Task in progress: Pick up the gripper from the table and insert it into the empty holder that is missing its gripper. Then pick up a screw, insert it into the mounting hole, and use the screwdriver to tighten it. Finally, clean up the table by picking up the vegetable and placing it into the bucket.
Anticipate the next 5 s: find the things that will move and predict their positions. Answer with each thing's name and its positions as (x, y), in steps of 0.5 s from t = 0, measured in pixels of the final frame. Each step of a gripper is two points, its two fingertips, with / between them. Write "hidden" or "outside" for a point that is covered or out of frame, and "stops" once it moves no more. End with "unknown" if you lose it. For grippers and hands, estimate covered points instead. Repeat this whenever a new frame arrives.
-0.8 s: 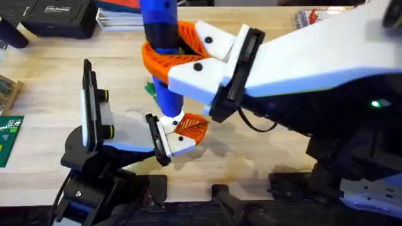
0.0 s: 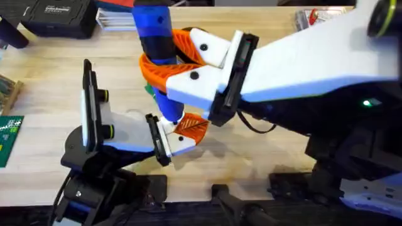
blue electric screwdriver: (161, 61) (162, 53) (162, 46) (192, 51) (241, 65) (290, 79) (283, 69) (281, 65) stops
left gripper: (208, 121)/(208, 122) (208, 121)/(208, 122) (208, 121)/(208, 122) (208, 121)/(208, 122) (208, 121)/(208, 122) (208, 121)/(208, 122) (202, 109)/(214, 135) (186, 93)/(209, 120) (138, 79)/(172, 85) (132, 92)/(165, 84) (138, 96)/(164, 88)
right gripper: (141, 57)/(151, 41) (139, 38)/(151, 25) (137, 19)/(151, 8) (169, 28)/(182, 18) (226, 56)/(234, 46) (282, 83)/(285, 74) (271, 71)/(294, 47) (265, 66)/(298, 34) (262, 67)/(297, 35) stops

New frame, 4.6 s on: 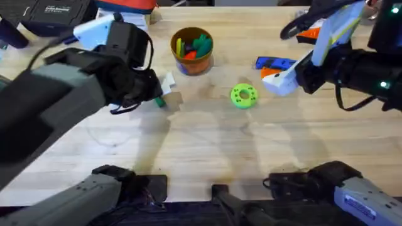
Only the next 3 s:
green toy vegetable bundle: (155, 94) (155, 95) (155, 96) (159, 90) (169, 74) (179, 58) (185, 49)
left gripper: (133, 96)/(166, 86) (139, 96)/(163, 89) (146, 97)/(161, 91) (154, 90)/(163, 86) (164, 74)/(174, 70) (175, 58)/(184, 54) (181, 48)/(190, 44)

